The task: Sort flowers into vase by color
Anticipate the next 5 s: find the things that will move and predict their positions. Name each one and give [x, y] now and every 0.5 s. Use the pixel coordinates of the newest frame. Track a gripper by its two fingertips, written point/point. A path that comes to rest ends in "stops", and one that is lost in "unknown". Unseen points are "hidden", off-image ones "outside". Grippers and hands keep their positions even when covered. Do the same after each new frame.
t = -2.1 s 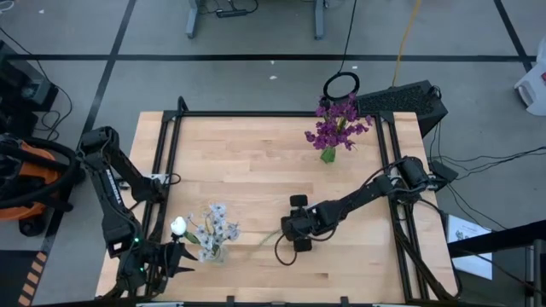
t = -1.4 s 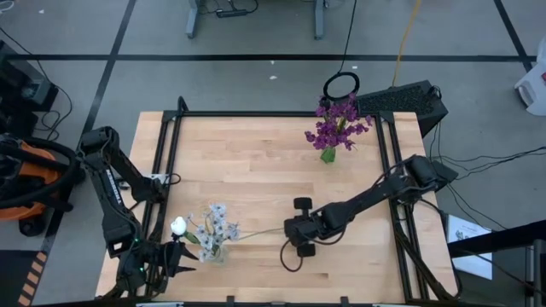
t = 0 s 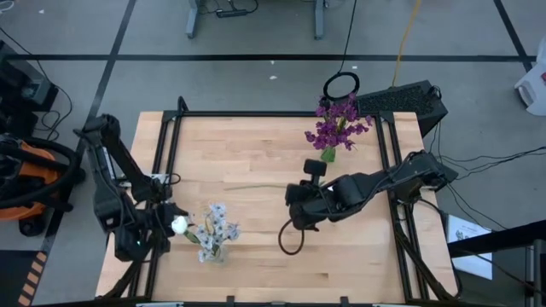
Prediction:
white tulip: [282, 188] [275, 171] [268, 154] [259, 159] stops
robot's left gripper: [195, 216]/[194, 225] [193, 191]/[193, 200] [185, 160]/[187, 169] [200, 161]/[202, 170] [216, 157]/[218, 166] stops
robot's right gripper: [295, 188]/[295, 188] [287, 176]/[287, 176] [279, 158]/[279, 158] [268, 160]/[268, 160] stops

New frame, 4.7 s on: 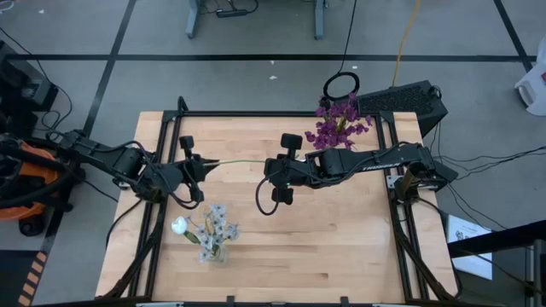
white tulip: [260, 161] [260, 161] [260, 161] [260, 161] [260, 161] [258, 157] [263, 144] [278, 167] [285, 188] [284, 191] [283, 192]
robot's left gripper: [220, 160]/[220, 162] [220, 158]/[221, 164] [220, 159]/[221, 163] [220, 157]/[222, 164] [220, 161]/[220, 161] [203, 157]/[203, 157] [203, 153]/[203, 153] [228, 178]/[228, 179] [223, 186]/[223, 187] [224, 191]/[224, 191] [224, 191]/[224, 191]
robot's right gripper: [270, 162]/[270, 162] [270, 162]/[270, 162] [270, 162]/[270, 162] [270, 162]/[270, 162] [270, 163]/[270, 162] [286, 182]/[290, 167] [274, 210]/[280, 197] [254, 201]/[258, 186] [254, 201]/[258, 185] [259, 198]/[261, 185] [259, 191]/[259, 187]

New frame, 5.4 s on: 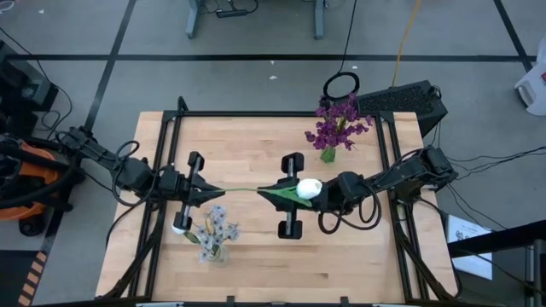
white tulip: [281, 191] [283, 198] [285, 197] [286, 192] [281, 194] [275, 199] [271, 204] [266, 211] [262, 213] [261, 213] [253, 213]
robot's left gripper: [225, 192]/[225, 193] [225, 192]/[225, 193] [226, 192]/[226, 193] [229, 195]/[229, 195] [226, 197]/[223, 214] [217, 183]/[214, 207] [243, 197]/[243, 221] [264, 200]/[264, 224] [272, 210]/[270, 234] [277, 205]/[276, 228] [276, 212]/[275, 225]
robot's right gripper: [259, 190]/[259, 190] [259, 195]/[259, 185] [258, 193]/[258, 188] [258, 191]/[258, 191] [257, 194]/[257, 194] [259, 202]/[259, 202] [265, 204]/[265, 204] [264, 213]/[264, 213] [260, 216]/[260, 216] stops

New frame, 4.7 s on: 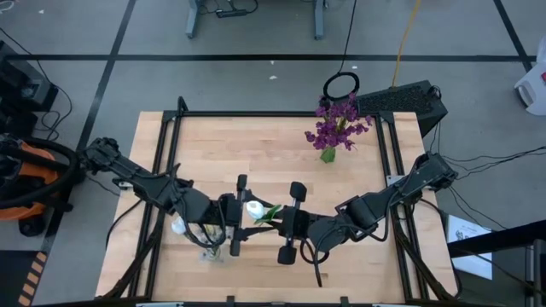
white tulip: [261, 214] [248, 213] [235, 211] [218, 206] [184, 188] [165, 184] [166, 198] [159, 185] [169, 189] [171, 213] [183, 237]
robot's left gripper: [277, 207]/[276, 227] [276, 214]/[275, 223] [272, 219]/[272, 220] [241, 213]/[241, 214] [212, 196]/[212, 197] [181, 192]/[180, 194] [191, 213]/[190, 215] [181, 192]/[181, 194] [191, 196]/[190, 198] [190, 218]/[190, 220] [205, 244]/[204, 245]
robot's right gripper: [260, 216]/[260, 216] [260, 216]/[260, 216] [260, 220]/[261, 216] [277, 229]/[281, 216] [290, 236]/[294, 224] stops

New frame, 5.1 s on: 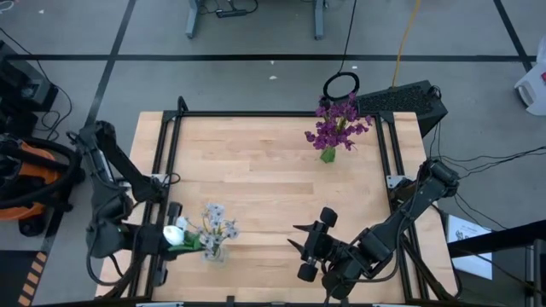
white tulip: [186, 241] [191, 251] [197, 258] [199, 258] [202, 258] [199, 264] [197, 258] [196, 262] [195, 263] [198, 262] [206, 272]
robot's left gripper: [206, 248]/[206, 249] [212, 257]/[212, 258] [218, 256]/[217, 258] [219, 258]/[218, 260] [217, 253]/[216, 261] [212, 260]/[209, 272] [207, 253]/[202, 270] [204, 265]/[199, 278] [202, 266]/[195, 279] [209, 247]/[199, 271] [200, 224]/[191, 249]

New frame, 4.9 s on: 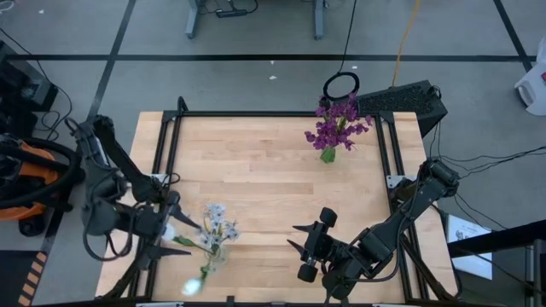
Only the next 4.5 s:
white tulip: [202, 273] [221, 267] [218, 271] stops
robot's left gripper: [201, 229]/[192, 255] [196, 185]/[199, 210] [200, 182]/[200, 208] [205, 176]/[206, 194] [214, 169]/[215, 177] [220, 179]/[221, 184] [225, 187]/[225, 191] [225, 195]/[224, 199] [223, 203]/[222, 207] [224, 201]/[222, 206]
robot's right gripper: [288, 239]/[293, 227] [288, 239]/[293, 227] [289, 241]/[293, 229] [301, 250]/[302, 240] [296, 231]/[296, 230] [293, 225]/[293, 225] [310, 224]/[310, 224] [321, 217]/[321, 217] [324, 217]/[324, 217] [327, 213]/[327, 213]

